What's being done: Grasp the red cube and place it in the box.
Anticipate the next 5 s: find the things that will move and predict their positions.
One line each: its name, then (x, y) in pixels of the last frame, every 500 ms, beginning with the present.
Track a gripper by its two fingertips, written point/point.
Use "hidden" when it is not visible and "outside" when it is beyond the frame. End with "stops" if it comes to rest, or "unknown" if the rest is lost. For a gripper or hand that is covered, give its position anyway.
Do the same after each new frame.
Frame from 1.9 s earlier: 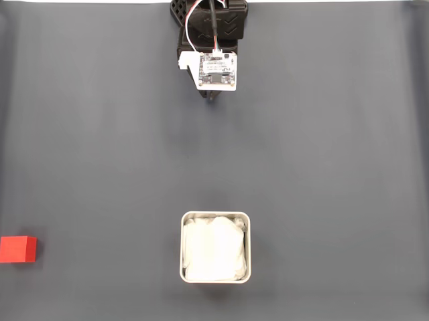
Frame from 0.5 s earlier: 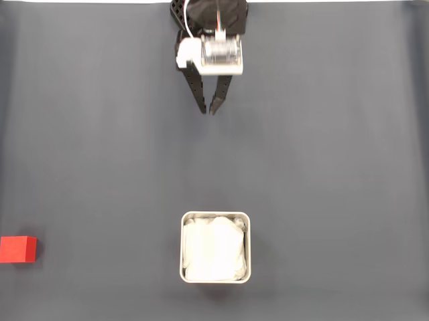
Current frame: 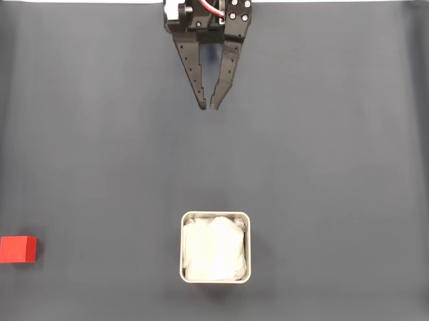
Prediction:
black robot gripper: (204, 108)/(214, 109) (196, 112)/(207, 113) (154, 116)/(164, 120) (107, 128)/(124, 140) (73, 145)/(101, 165) (52, 165)/(81, 189) (34, 179)/(70, 205) (27, 194)/(71, 225) (23, 211)/(71, 243) (10, 224)/(58, 257) (5, 230)/(50, 264)

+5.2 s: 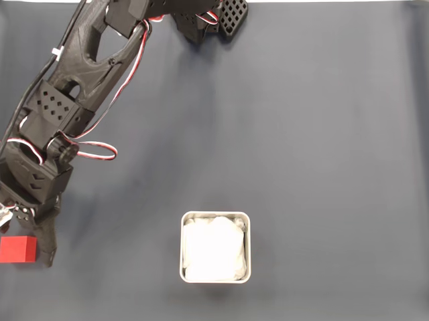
red cube: (17, 249) (17, 250) (17, 251) (21, 253) (25, 255) (28, 261) (30, 264) (30, 264) (29, 265) (28, 265) (33, 266)
black robot gripper: (3, 232)/(48, 266) (1, 236)/(44, 271) (0, 238)/(41, 276) (4, 242)/(47, 276) (15, 241)/(59, 274) (22, 245)/(66, 278) (21, 249)/(66, 284) (19, 252)/(60, 284) (18, 255)/(54, 282) (17, 258)/(47, 280) (21, 259)/(51, 279)

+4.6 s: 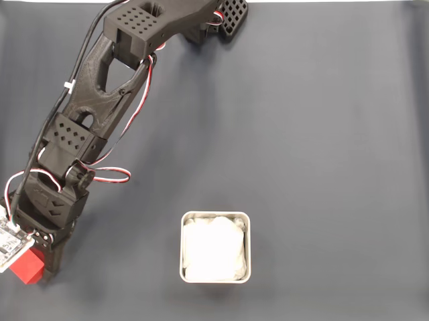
red cube: (28, 265) (34, 266) (39, 267) (74, 269) (117, 270) (168, 261) (206, 252) (217, 242) (218, 239) (220, 241) (223, 243)
black robot gripper: (17, 258)/(46, 280) (22, 259)/(52, 279) (27, 261)/(58, 279) (59, 263)/(93, 280) (100, 265)/(137, 278) (150, 260)/(188, 269) (188, 254)/(226, 259) (199, 244)/(236, 248) (199, 240)/(243, 241) (199, 240)/(257, 238) (199, 241)/(271, 235)

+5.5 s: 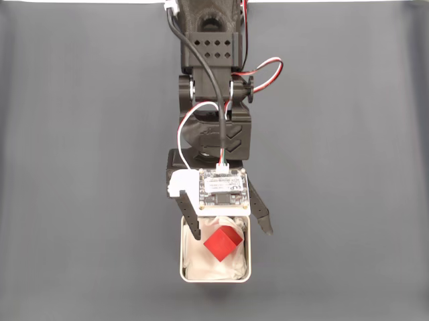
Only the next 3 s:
black robot gripper: (198, 239)/(270, 234) (199, 239)/(263, 235) (201, 193)/(245, 192) (202, 147)/(227, 148) (204, 101)/(209, 104) (206, 97)/(211, 100) (206, 97)/(212, 100)

